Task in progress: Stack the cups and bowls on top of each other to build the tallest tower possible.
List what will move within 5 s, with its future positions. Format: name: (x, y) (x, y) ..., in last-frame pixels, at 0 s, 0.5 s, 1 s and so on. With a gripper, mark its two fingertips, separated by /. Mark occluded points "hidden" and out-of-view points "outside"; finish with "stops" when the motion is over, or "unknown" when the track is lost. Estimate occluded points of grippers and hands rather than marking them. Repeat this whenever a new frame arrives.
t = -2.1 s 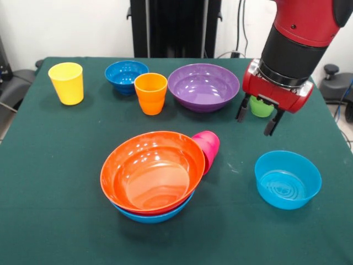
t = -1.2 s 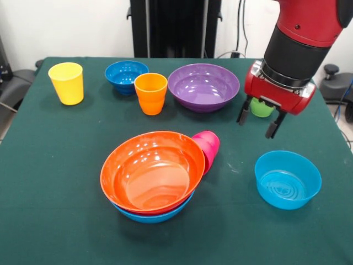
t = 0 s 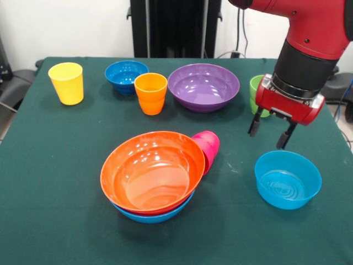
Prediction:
translucent blue bowl: (288, 179) (288, 179) (288, 179) (290, 173) (290, 162) (288, 160) (296, 180) (304, 199) (309, 203) stops
gripper: (277, 148)/(256, 138) (287, 147)/(266, 136) (291, 147)/(271, 136) (283, 153)/(265, 142) (271, 161)/(254, 150) (272, 167)/(255, 156) (275, 163)/(258, 153) (286, 142)/(267, 131) (299, 124)/(279, 113) (307, 130)/(286, 119) (305, 148)/(285, 138)

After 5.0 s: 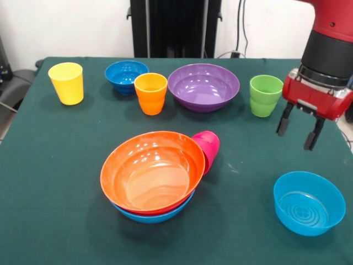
translucent blue bowl: (309, 203) (309, 203) (310, 202) (307, 192) (304, 182) (303, 187) (299, 196) stops
gripper: (305, 146)/(285, 135) (300, 163)/(280, 152) (292, 170)/(273, 159) (285, 174)/(268, 163) (284, 183)/(267, 172) (286, 182)/(269, 170) (305, 148)/(288, 136) (326, 126)/(306, 114) (337, 145)/(312, 132) (329, 166)/(305, 151) (310, 175)/(288, 160)

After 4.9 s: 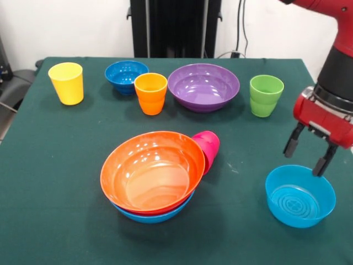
translucent blue bowl: (300, 196) (300, 196) (300, 196) (300, 196) (300, 196) (297, 201) (296, 203) (300, 205) (306, 207) (310, 208) (319, 203)
gripper: (313, 174)/(292, 160) (289, 179)/(269, 163) (278, 180)/(260, 165) (280, 183)/(261, 167) (269, 185)/(252, 170) (267, 186)/(250, 172) (275, 192)/(258, 178) (281, 196)/(264, 182) (282, 189)/(282, 189) (284, 190)/(284, 190) (288, 188)/(288, 188)

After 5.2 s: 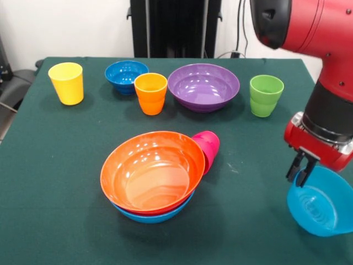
translucent blue bowl: (323, 200) (341, 187) (342, 174) (327, 162) (313, 156) (302, 152) (288, 146) (287, 138) (298, 119) (287, 110) (261, 109)
gripper: (293, 186)/(293, 186) (307, 174)/(307, 174) (309, 159)/(309, 159) (295, 146)/(295, 146) (282, 141)/(282, 141) (272, 137)/(272, 137) (263, 131)/(263, 131) (259, 124)/(259, 124) (274, 103)/(274, 103) (263, 94)/(263, 94) (238, 94)/(238, 94)

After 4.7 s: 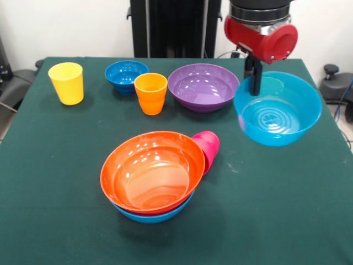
translucent blue bowl: (277, 109) (250, 110) (228, 110) (209, 111) (197, 113) (188, 120) (187, 125) (187, 128) (184, 129) (178, 129) (178, 129)
gripper: (254, 94)/(254, 94) (226, 94)/(226, 94) (204, 95)/(204, 95) (187, 95)/(187, 95) (176, 99)/(176, 99) (170, 104)/(170, 104) (170, 112)/(170, 112) (170, 115)/(170, 115) (166, 115)/(166, 115) (163, 114)/(163, 114) (159, 116)/(159, 116)

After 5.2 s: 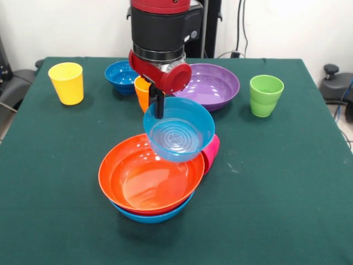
translucent blue bowl: (179, 129) (175, 130) (169, 131) (166, 133) (167, 140) (166, 144) (165, 146) (162, 151) (161, 151) (161, 151) (148, 168)
gripper: (155, 118)/(155, 118) (149, 117)/(149, 117) (141, 117)/(141, 117) (141, 120)/(141, 120) (142, 128)/(142, 128) (143, 131)/(143, 131) (141, 134)/(141, 134) (136, 138)/(136, 138) (135, 137)/(135, 137) (136, 137)/(136, 137) (143, 144)/(128, 131)

